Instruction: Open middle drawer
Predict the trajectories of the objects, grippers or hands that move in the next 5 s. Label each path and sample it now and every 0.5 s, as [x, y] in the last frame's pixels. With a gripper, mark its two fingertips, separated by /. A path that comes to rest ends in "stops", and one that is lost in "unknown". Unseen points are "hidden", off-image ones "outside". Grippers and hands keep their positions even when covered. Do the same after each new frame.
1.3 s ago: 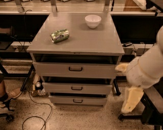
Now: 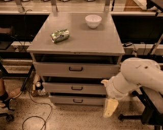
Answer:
robot gripper: [102, 82]/[106, 116] [100, 82]/[103, 110] [100, 86]/[102, 111] [99, 85]/[102, 111] [99, 84]/[101, 108] [97, 82]/[99, 106] [96, 81]/[97, 104] [95, 81]/[95, 102] [94, 82]/[93, 98] [94, 83]/[93, 95] [94, 85]/[93, 95]

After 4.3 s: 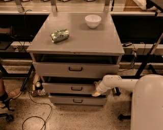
gray drawer with black handle: [77, 86] [77, 87] [77, 88] [77, 89] [77, 90] [76, 91] [76, 93] stops
robot gripper: [94, 83]/[93, 95] [94, 85]/[93, 95] [94, 87]/[93, 94] [94, 89]/[93, 96] [94, 91]/[93, 97] [94, 94]/[94, 101] [94, 97]/[94, 104] [94, 97]/[94, 104] [94, 97]/[94, 104] [95, 93]/[94, 111] [97, 91]/[96, 116]

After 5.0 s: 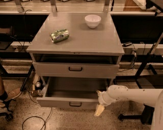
gray drawer with black handle: [76, 93] [76, 93] [76, 94] [76, 96] [76, 98] [75, 101] stops
robot gripper: [97, 91]/[96, 116] [99, 95]/[98, 116] [100, 99]/[99, 116] [100, 103]/[99, 116] [100, 106]/[99, 116] [101, 111]/[100, 121] [101, 111]/[100, 121] [101, 111]/[99, 122] [101, 111]/[99, 126] [106, 103]/[106, 129] [114, 97]/[112, 127]

